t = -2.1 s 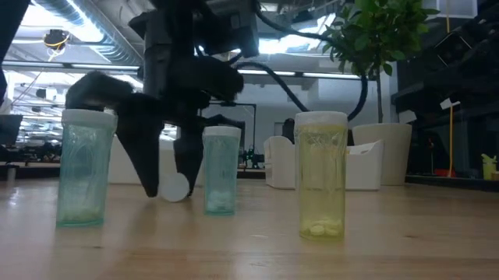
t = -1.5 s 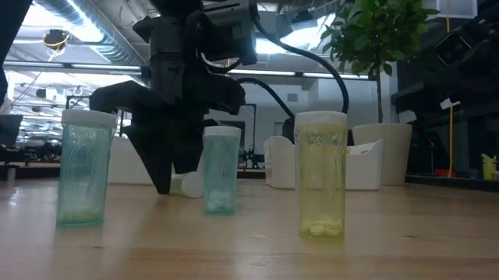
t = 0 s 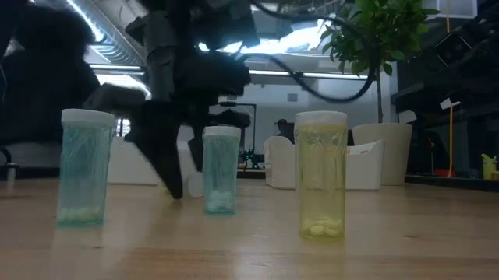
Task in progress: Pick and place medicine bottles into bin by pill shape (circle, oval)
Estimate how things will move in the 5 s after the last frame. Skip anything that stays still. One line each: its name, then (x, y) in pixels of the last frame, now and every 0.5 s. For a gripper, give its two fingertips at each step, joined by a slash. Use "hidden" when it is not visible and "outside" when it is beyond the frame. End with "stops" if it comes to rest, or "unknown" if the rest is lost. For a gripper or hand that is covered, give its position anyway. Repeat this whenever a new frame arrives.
yellow pill bottle with white cap: (182, 185) (190, 169) (203, 115) (191, 75) (167, 98) (155, 118) (147, 130) (146, 137) (146, 142) hidden hidden
black robot gripper: (178, 198)/(205, 191) (194, 182)/(210, 174) (219, 119)/(225, 113) (215, 67)/(213, 65) (188, 86)/(182, 86) (172, 105)/(166, 106) (165, 118)/(158, 120) (165, 126)/(157, 126) (167, 130)/(156, 130) (172, 122)/(159, 123) (179, 102)/(167, 103)

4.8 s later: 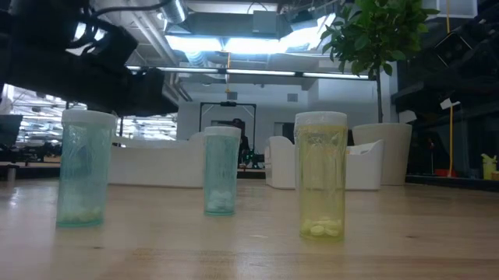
black robot gripper: (177, 110)/(165, 110) (183, 90)/(172, 92) (194, 56)/(185, 58) (202, 61)/(196, 60) (171, 86)/(172, 83) (166, 101)/(168, 98) (166, 108)/(168, 104) (155, 125)/(158, 122) (163, 144)/(165, 141) (165, 160)/(168, 156) (164, 164)/(170, 161)

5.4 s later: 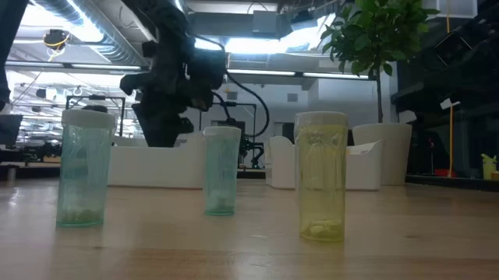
yellow pill bottle with white cap: hidden hidden hidden hidden hidden hidden hidden hidden (168, 118) (190, 101) (221, 77)
black robot gripper: (163, 167)/(171, 164) (162, 169)/(170, 166) (162, 170)/(169, 167) (160, 177)/(167, 173) (158, 181)/(166, 178) (156, 182)/(162, 180) (158, 180)/(163, 177) (158, 157)/(163, 154) (161, 120)/(168, 117) (186, 104)/(188, 99) (222, 77)/(218, 78)

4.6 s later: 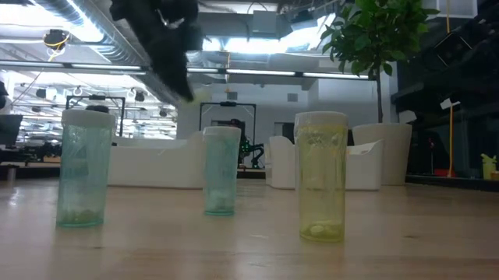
yellow pill bottle with white cap: (195, 98) (228, 72) (225, 81) (205, 89) (193, 91) (181, 84) (158, 77) (150, 87) (149, 114) (150, 140) (154, 152)
black robot gripper: (191, 100)/(193, 96) (230, 71)/(224, 74) (226, 83)/(221, 84) (208, 93)/(202, 93) (196, 94)/(189, 95) (183, 87)/(177, 89) (159, 79)/(151, 81) (152, 91)/(144, 92) (152, 119)/(144, 120) (153, 147)/(145, 147) (156, 159)/(148, 159)

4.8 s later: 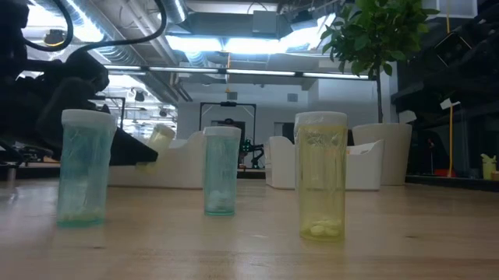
yellow pill bottle with white cap: (155, 149) (152, 157) (151, 173) (152, 182) stops
black robot gripper: (157, 156)/(149, 156) (154, 164)/(146, 164) (150, 169)/(141, 167) (151, 126)/(144, 135) (165, 27)/(158, 47) outside (232, 4)/(218, 1) (213, 7)/(202, 19) (202, 12)/(192, 32) (213, 35)/(201, 53) (222, 75)/(209, 88)

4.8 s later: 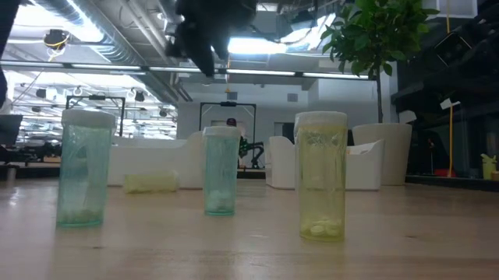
yellow pill bottle with white cap: (151, 182) (151, 182) (151, 182) (151, 182) (151, 182) (151, 182) (151, 182) (152, 183) (154, 183) (154, 184) (164, 175)
black robot gripper: (224, 59)/(211, 76) (219, 99)/(206, 107) (214, 138)/(201, 137) (204, 136)/(188, 136) (193, 133)/(175, 134) (182, 131)/(161, 133) (166, 165)/(149, 162) (172, 177)/(154, 173) (179, 189)/(159, 183) (183, 196)/(163, 190) (191, 186)/(172, 181)

